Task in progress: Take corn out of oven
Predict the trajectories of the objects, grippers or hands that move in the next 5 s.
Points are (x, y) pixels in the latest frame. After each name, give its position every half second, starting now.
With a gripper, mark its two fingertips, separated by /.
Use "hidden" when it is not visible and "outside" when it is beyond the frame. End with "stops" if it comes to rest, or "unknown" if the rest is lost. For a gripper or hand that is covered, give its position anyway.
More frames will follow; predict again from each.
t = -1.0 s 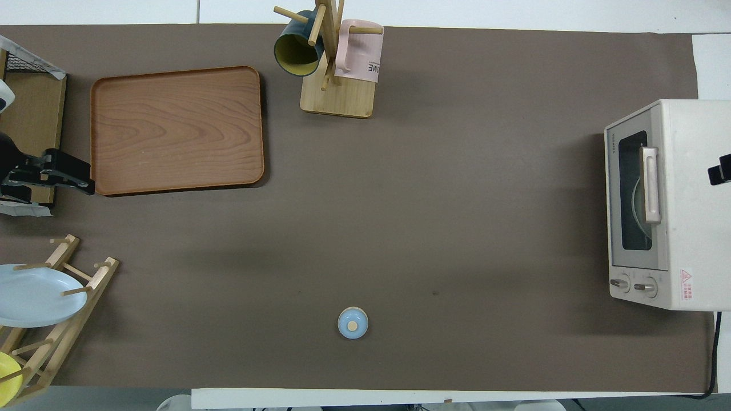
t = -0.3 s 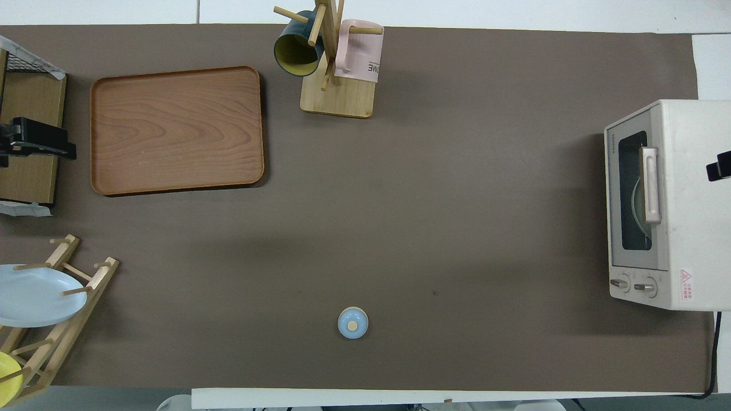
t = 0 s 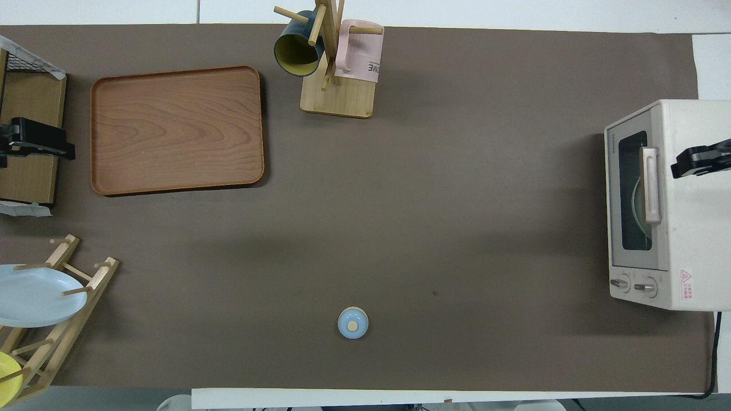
toaster oven door: (635, 188) (635, 188) (627, 187) (594, 192) (574, 196) stops
light green plate: (644, 204) (644, 204) hidden hidden (644, 204) (644, 204) hidden hidden hidden (482, 186) (365, 199)
yellow corn cob: hidden hidden hidden hidden (629, 213) (629, 213) hidden hidden hidden (488, 184) (367, 197)
robot's right gripper: (707, 169)/(680, 173) (648, 185)/(648, 185) (631, 183)/(631, 183) (548, 179)/(547, 179) (524, 174)/(524, 174) (517, 162)/(505, 163) (588, 185)/(565, 187) (593, 198)/(571, 199) (583, 198)/(581, 198) (466, 182)/(465, 182) (312, 200)/(311, 200)

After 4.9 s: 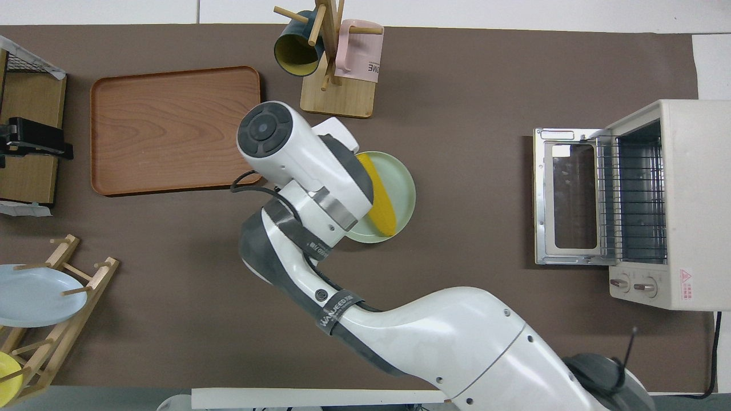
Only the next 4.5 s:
toaster oven door: (574, 196) (574, 196) (574, 196) (574, 196) (574, 196) (581, 195) (604, 190) (635, 188) stops
light green plate: (371, 198) (341, 204) stops
yellow corn cob: (376, 195) (338, 204) (337, 204) (337, 204) (337, 204) (309, 191) (232, 157) (175, 119) (184, 123) (184, 123)
robot's left gripper: (64, 151)/outside (65, 154)/outside (125, 187)/(66, 204) (316, 208)/(277, 230) (348, 190)/(319, 209) (335, 184)/(314, 195) (200, 136)/(175, 141) (184, 111)/(160, 114) (187, 109)/(143, 114) (100, 145)/(38, 152)
robot's right gripper: (331, 194)/(330, 194) (305, 189)/(288, 185) (449, 150)/(403, 147) (505, 194)/(495, 194) (518, 200)/(518, 200) (530, 197)/(529, 197) (611, 183)/(611, 183) (645, 169)/(627, 172) outside/(726, 167) outside/(712, 179)

